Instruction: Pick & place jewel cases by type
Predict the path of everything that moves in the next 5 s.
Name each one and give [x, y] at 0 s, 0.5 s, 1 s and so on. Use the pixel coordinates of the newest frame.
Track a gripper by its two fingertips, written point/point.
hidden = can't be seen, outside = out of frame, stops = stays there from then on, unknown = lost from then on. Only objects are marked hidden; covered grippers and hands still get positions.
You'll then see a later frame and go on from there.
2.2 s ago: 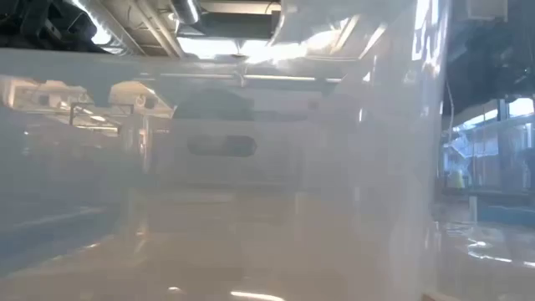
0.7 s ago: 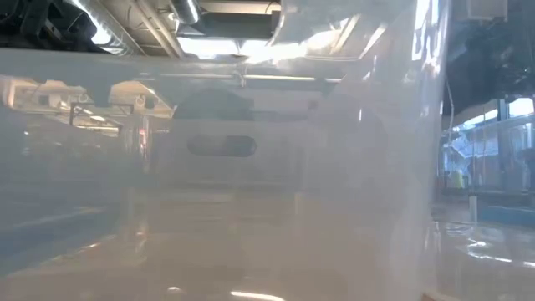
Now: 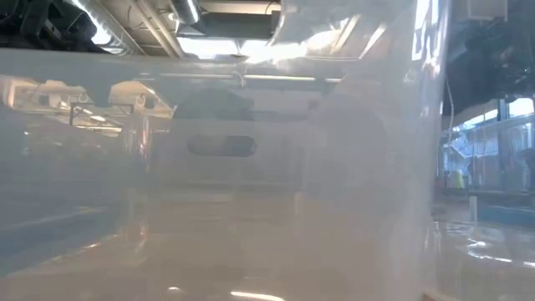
left gripper: [102, 106]/[94, 102] [102, 106]/[94, 102] [102, 106]/[94, 102] [107, 93]/[98, 89] [105, 87]/[97, 84] [139, 102]/[113, 105] [149, 111]/[117, 115] [149, 113]/[117, 117] [150, 112]/[118, 116] [154, 96]/[124, 101] [156, 41]/[136, 52]

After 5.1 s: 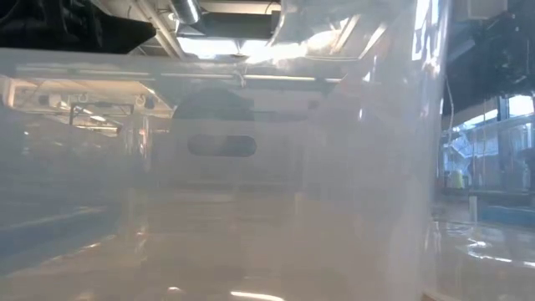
left gripper: [156, 30]/[138, 42] [158, 30]/[146, 17] [155, 14]/[119, 54] [171, 8]/[138, 16] [109, 15]/[73, 33] [59, 21]/[21, 46] outside outside outside outside outside

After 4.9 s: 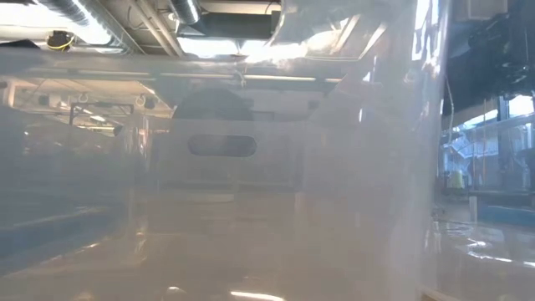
black jewel case: [46, 209] [46, 206] [46, 204] [47, 193] [50, 175] [57, 159] [93, 98] [128, 37] [177, 8] [206, 26] [228, 84]
left gripper: outside outside outside [52, 173]/[36, 202] [46, 150]/[33, 179] [46, 149]/[33, 177] outside outside outside outside [201, 37]/[181, 50]

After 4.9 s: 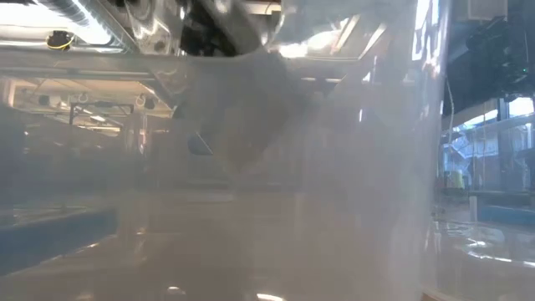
black jewel case: [227, 79] [231, 105] [234, 130] [190, 178] [163, 207] stops
clear plastic bin: [216, 155] [205, 154] [194, 153] stops
left gripper: [205, 33]/[184, 46] [184, 54]/[168, 66] [164, 74]/[152, 85] outside outside outside outside outside outside outside outside

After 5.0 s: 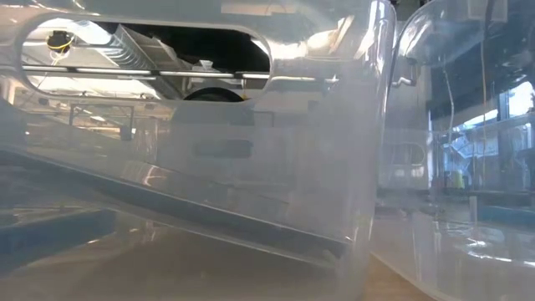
blue jewel case: [510, 216] [497, 214] [483, 212] [479, 212] [474, 212] [446, 209] [425, 206] [414, 204] [409, 204] [405, 203] [404, 203]
right gripper: outside [506, 146]/[531, 146] [485, 192]/[522, 192] [480, 195]/[516, 195] [474, 198]/[509, 198] [442, 192]/[466, 188] [419, 194]/[441, 191] [405, 194]/[426, 192] [398, 193]/[419, 192] [392, 192]/[413, 192] [390, 192]/[410, 192]

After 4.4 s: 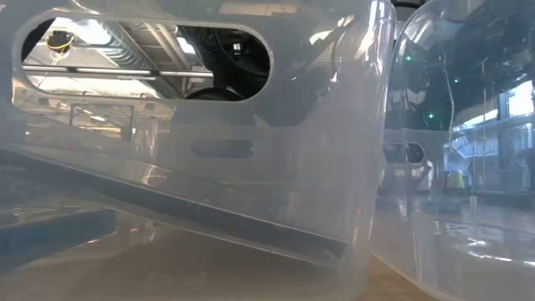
blue jewel case: [405, 203] [404, 203] [402, 203] [400, 202] [398, 200] [400, 195] [404, 189] [410, 183] [413, 180] stops
right gripper: [393, 192]/[414, 192] [391, 192]/[411, 192] [388, 191]/[408, 192] [386, 190]/[405, 193] [385, 187]/[401, 196] [387, 181]/[400, 193] [390, 176]/[401, 190] [392, 170]/[402, 185] [393, 169]/[403, 184] [391, 166]/[406, 184] [389, 155]/[414, 167]

